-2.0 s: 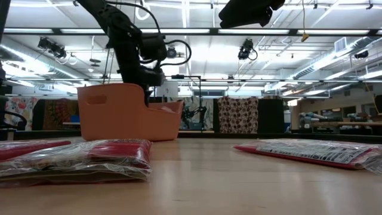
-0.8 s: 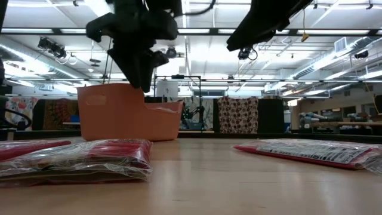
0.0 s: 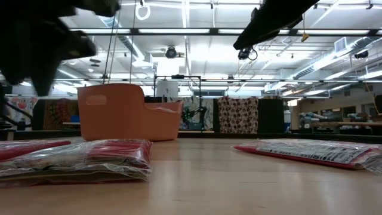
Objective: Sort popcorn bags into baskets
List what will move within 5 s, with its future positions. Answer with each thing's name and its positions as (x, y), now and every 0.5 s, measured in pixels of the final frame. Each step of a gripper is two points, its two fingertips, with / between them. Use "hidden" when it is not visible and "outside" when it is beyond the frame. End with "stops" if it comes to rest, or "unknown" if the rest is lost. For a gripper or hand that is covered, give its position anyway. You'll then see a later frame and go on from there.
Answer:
red wrapped popcorn bag: (21, 150) (21, 150) (21, 150) (21, 149) (50, 127) (96, 91) (143, 55) (162, 58) (163, 81) hidden hidden
robot's left gripper: (44, 98)/(18, 90) outside outside outside outside outside outside (175, 21)/(175, 21) (151, 68)/(151, 68) (120, 87)/(116, 90) (160, 66)/(153, 64)
robot's right gripper: (238, 42)/(235, 48) (247, 38)/(241, 45) (244, 39)/(239, 45) (244, 39)/(239, 46) (245, 38)/(239, 45) (246, 37)/(240, 45) (247, 27)/(240, 38) (245, 25)/(239, 35) (248, 25)/(241, 35) (253, 27)/(244, 37) (267, 48)/(257, 54)

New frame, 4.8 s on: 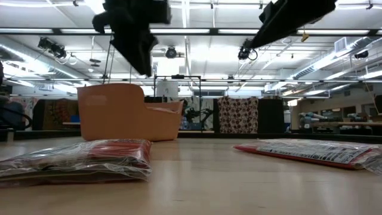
red wrapped popcorn bag: (76, 163) (76, 163) (76, 163) (73, 162) (96, 117) (151, 57) (161, 64) (150, 90) (149, 105) (148, 110) (148, 110)
red wrapped popcorn bag: (313, 153) (313, 153) (313, 153) (313, 153) (313, 153) (313, 153) (313, 153) (313, 153) (313, 153) (306, 153) (296, 153)
robot's left gripper: (150, 76)/(144, 76) (136, 77)/(116, 73) (118, 120)/(80, 126) (91, 165)/(73, 170) (105, 119)/(104, 119) (160, 45)/(160, 45) (158, 58)/(158, 58) (141, 92)/(142, 91) (172, 77)/(174, 75) (201, 43)/(200, 38) (168, 60)/(164, 56)
robot's right gripper: (261, 39)/(251, 47) (271, 54)/(260, 59) (263, 52)/(254, 57) (263, 51)/(255, 56) (267, 52)/(257, 57) (271, 54)/(260, 58) (268, 53)/(258, 57) (263, 51)/(254, 54) (285, 69)/(270, 74) (350, 128)/(328, 128) (284, 129)/(273, 128)

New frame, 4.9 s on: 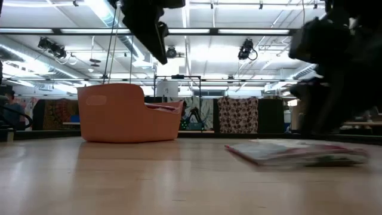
red wrapped popcorn bag: (297, 153) (293, 153) (289, 153) (278, 153) (278, 153) (249, 138) (220, 123) (189, 100) (159, 58) (155, 78) (151, 98)
robot's left gripper: (166, 63)/(163, 59) (175, 58)/(172, 52) (130, 67)/(121, 61) (118, 53)/(106, 48) (120, 60)/(106, 56) (101, 65)/(87, 59) (108, 46)/(94, 36) (97, 75)/(84, 73) (89, 42)/(76, 34) (84, 12)/outside (84, 9)/outside
robot's right gripper: (317, 135)/(301, 136) (293, 126)/(275, 127) (294, 141)/(273, 136) (271, 129)/(251, 124) (271, 138)/(251, 135) (256, 151)/(243, 148) (235, 134)/(235, 134) (200, 96)/(200, 96) (163, 44)/(163, 44) (147, 56)/(147, 56) (140, 96)/(140, 96)

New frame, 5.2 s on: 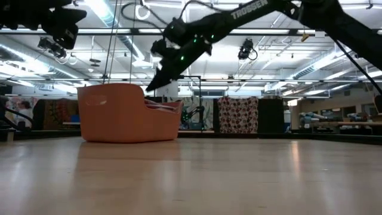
robot's left gripper: (84, 12)/outside (88, 38)/(77, 27) (86, 26)/(74, 16) stops
robot's right gripper: (146, 89)/(147, 89) (176, 77)/(176, 78) (215, 72)/(216, 74) (252, 63)/(253, 66) (276, 61)/(275, 66) (287, 52)/(285, 58) stops

